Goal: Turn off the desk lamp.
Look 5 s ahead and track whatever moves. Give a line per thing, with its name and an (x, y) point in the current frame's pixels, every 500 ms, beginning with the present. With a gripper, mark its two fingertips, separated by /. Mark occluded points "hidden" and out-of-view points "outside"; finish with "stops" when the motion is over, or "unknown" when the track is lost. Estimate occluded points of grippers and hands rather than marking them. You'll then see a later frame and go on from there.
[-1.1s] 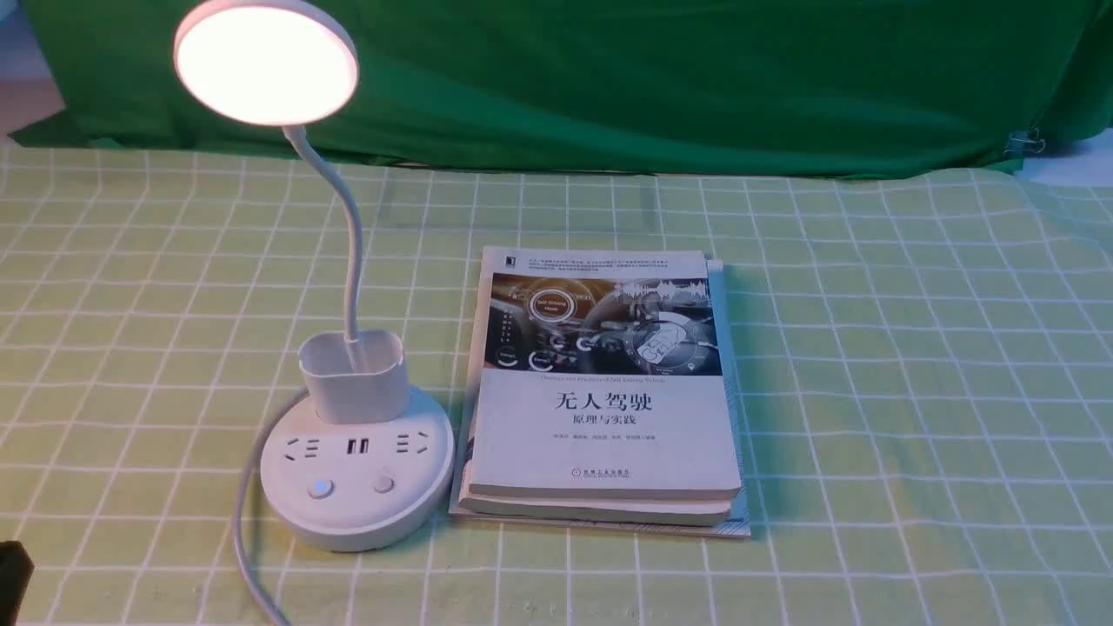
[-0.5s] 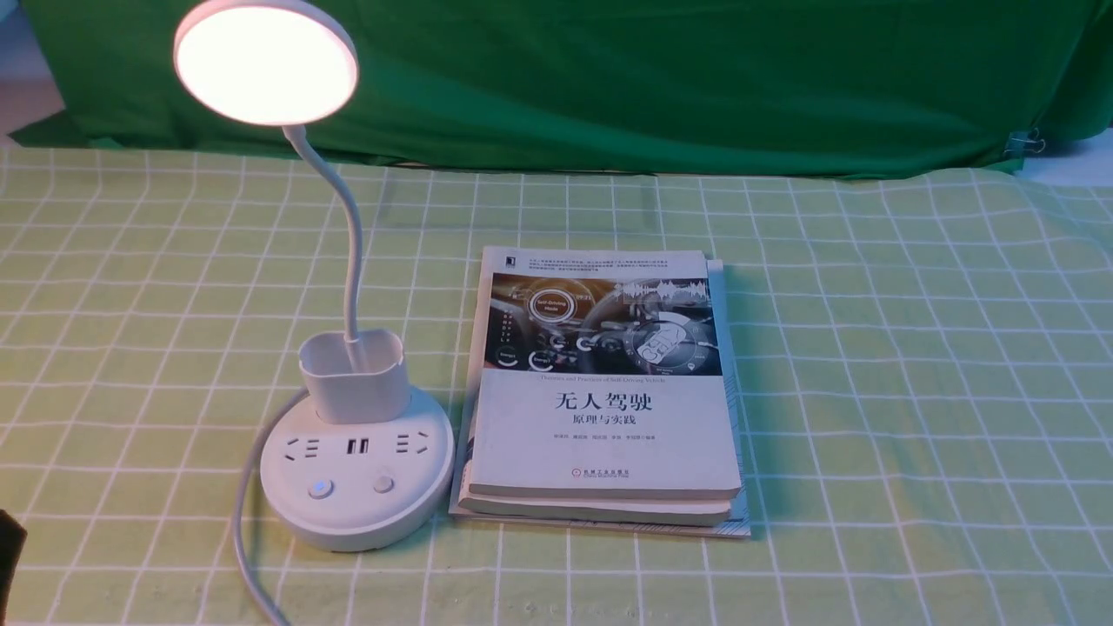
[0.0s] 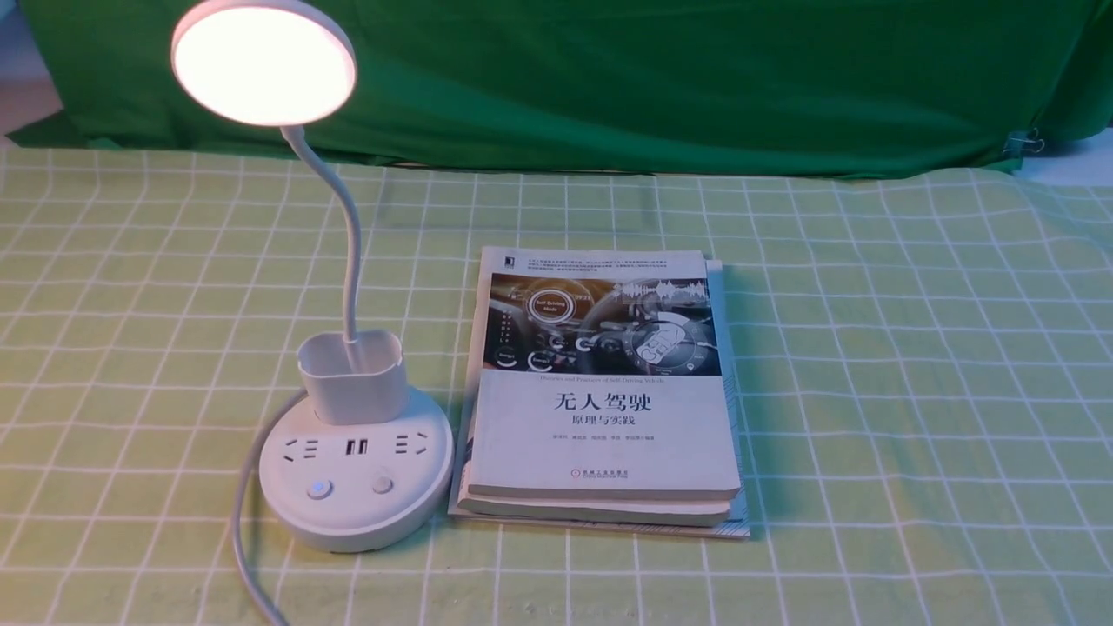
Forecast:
robot's left gripper: outside (165, 515)/(165, 515) (376, 485)/(377, 485) (401, 466)/(401, 466) (399, 474)/(400, 474) (395, 462)/(395, 462) (387, 490)/(387, 490) (383, 474)/(383, 474) (392, 495)/(392, 495) (387, 465)/(387, 465) (388, 492)/(388, 492)

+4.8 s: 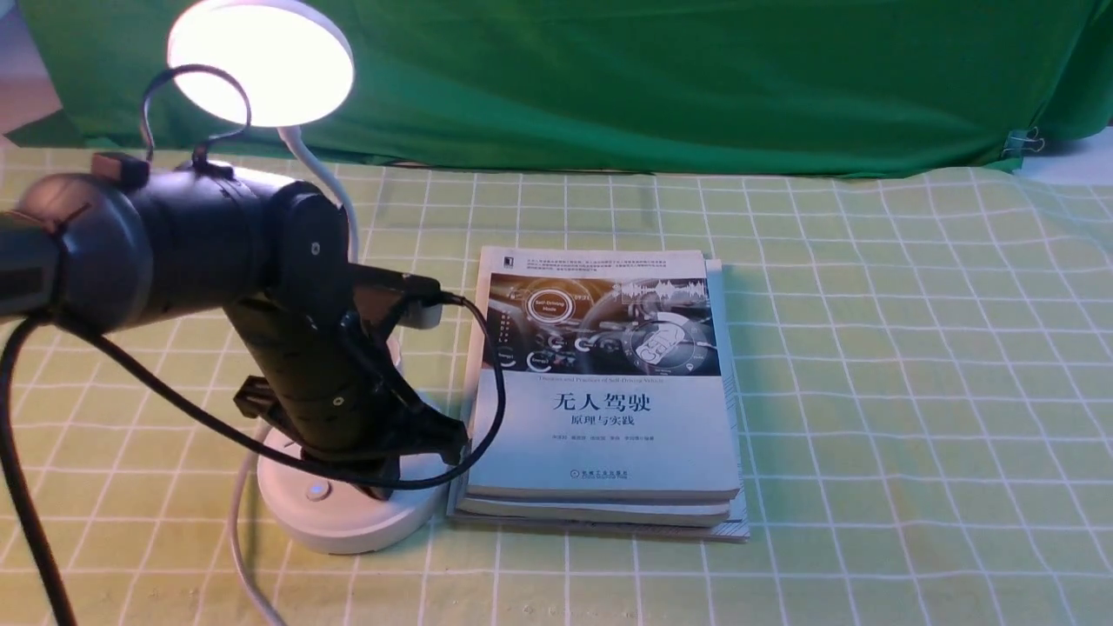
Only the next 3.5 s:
robot's left gripper: (388, 489)/(389, 489) (373, 477)/(373, 477) (266, 429)/(267, 429) (224, 469)/(224, 469) outside outside stops

